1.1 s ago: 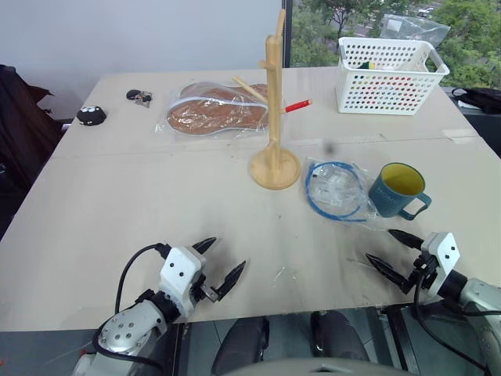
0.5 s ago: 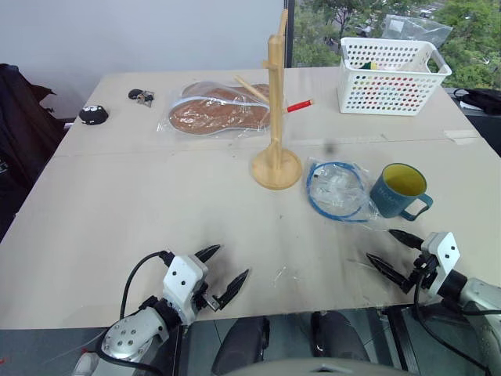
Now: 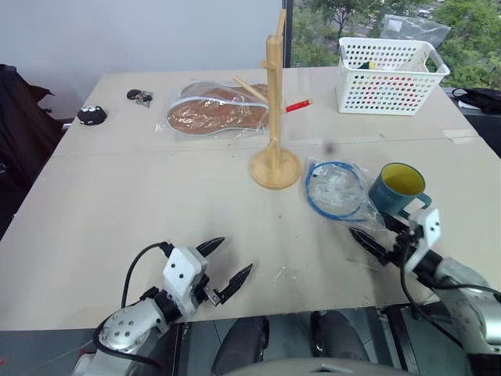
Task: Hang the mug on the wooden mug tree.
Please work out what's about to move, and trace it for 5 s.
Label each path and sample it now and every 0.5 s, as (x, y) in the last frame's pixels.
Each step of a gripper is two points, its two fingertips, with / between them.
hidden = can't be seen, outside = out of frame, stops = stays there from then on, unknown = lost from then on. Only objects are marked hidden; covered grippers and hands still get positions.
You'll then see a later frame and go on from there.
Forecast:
blue cable in clear plastic bag: (339, 192) (330, 186) (328, 184) (348, 155) (433, 84) (486, 137) (480, 162) (464, 181) stops
left gripper: (225, 237)/(253, 263) (238, 210)/(261, 250) (237, 202)/(262, 240) (248, 185)/(273, 223) (298, 156)/(323, 195) (345, 135)/(375, 167) (352, 140)/(383, 171) (334, 180)/(352, 216) (330, 196)/(341, 236) (328, 194)/(339, 234) (319, 192)/(332, 230)
right gripper: (348, 227)/(379, 212) (323, 203)/(340, 199) (329, 194)/(334, 193) (350, 150)/(355, 147) (441, 72)/(446, 68) (493, 129)/(497, 125) (470, 174)/(482, 170) (426, 227)/(462, 224) (400, 208)/(438, 209) (407, 203)/(432, 204) (408, 195)/(414, 193)

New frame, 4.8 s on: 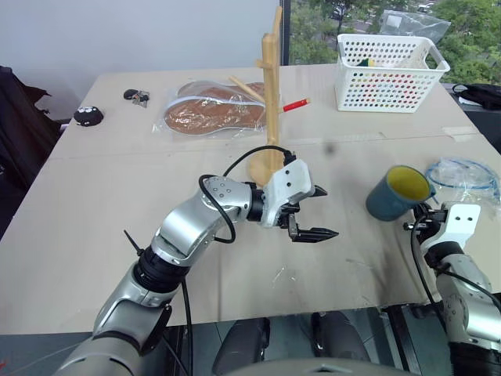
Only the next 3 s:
teal mug with yellow interior: (399, 193) (380, 181) (356, 137) (332, 125) (308, 121) (301, 129) (299, 133)
left gripper: (328, 193)/(339, 233) (305, 189)/(323, 226) (244, 145)/(283, 170) (227, 141)/(272, 161) (229, 142)/(275, 163) (231, 148)/(276, 167) (222, 193)/(257, 212)
right gripper: (415, 201)/(422, 201) (398, 186)/(403, 182) (368, 116)/(370, 111) (339, 97)/(340, 93) (315, 95)/(317, 90) (312, 103)/(319, 66) (340, 182)/(355, 155)

